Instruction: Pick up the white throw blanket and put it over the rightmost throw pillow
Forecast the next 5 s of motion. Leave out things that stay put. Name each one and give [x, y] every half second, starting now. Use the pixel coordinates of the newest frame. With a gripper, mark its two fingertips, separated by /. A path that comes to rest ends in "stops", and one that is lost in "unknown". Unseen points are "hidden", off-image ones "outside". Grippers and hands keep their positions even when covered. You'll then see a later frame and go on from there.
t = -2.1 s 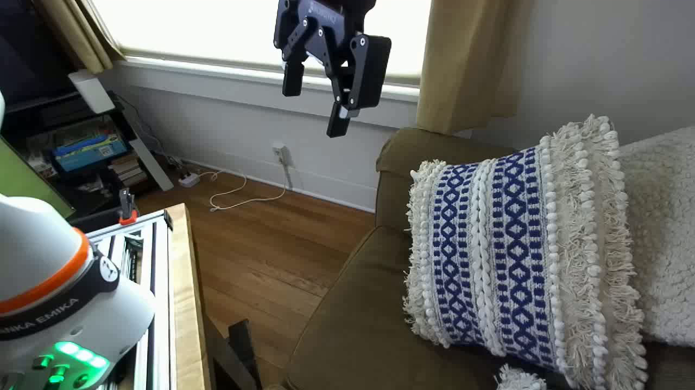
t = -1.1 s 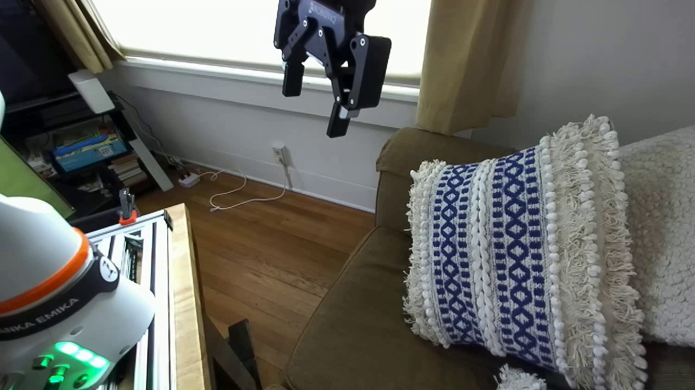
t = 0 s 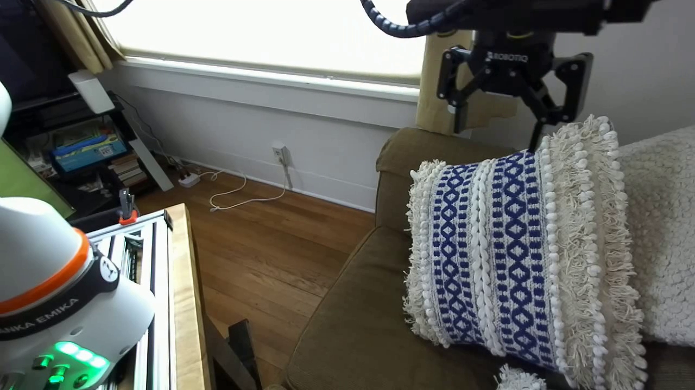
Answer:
gripper: [529, 149]/[460, 133] [643, 177]/[559, 158] [686, 198]/[598, 177] [691, 200]/[603, 179] outside/[628, 233] outside/[641, 276] outside/[634, 284] [686, 307]/[651, 293] outside/[674, 286] outside/[679, 307] [688, 328]/[680, 325]

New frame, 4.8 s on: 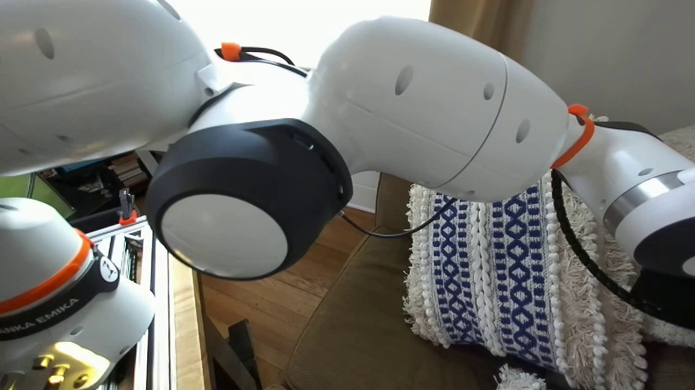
white knitted throw blanket: [662, 238] [663, 238] [664, 233] [662, 217] [660, 187] [661, 162] [659, 144] [657, 137] [654, 130] [647, 122] [641, 114]
gripper: outside/[674, 318] [691, 311]/[688, 310] outside outside outside outside outside outside outside outside outside

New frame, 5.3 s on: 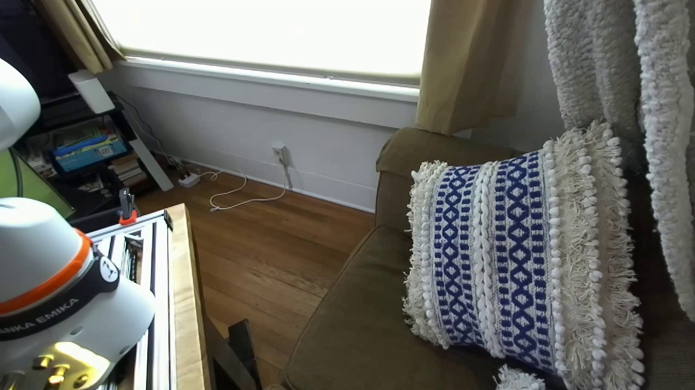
white knitted throw blanket: [636, 108] [627, 125] [623, 133] [620, 135] [616, 140] [614, 147] [589, 177] [558, 246] stops

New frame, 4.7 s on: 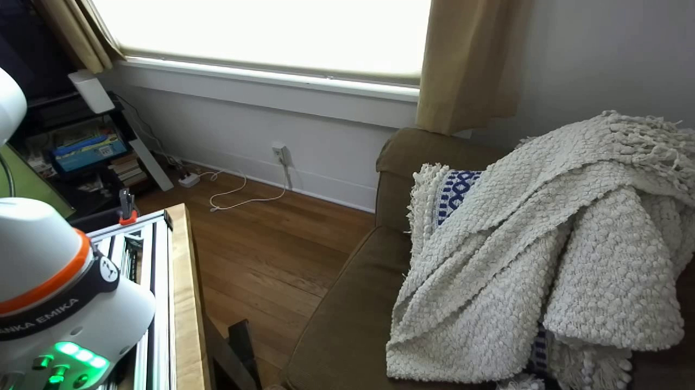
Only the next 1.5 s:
gripper: outside outside outside [475, 21]/[419, 9]

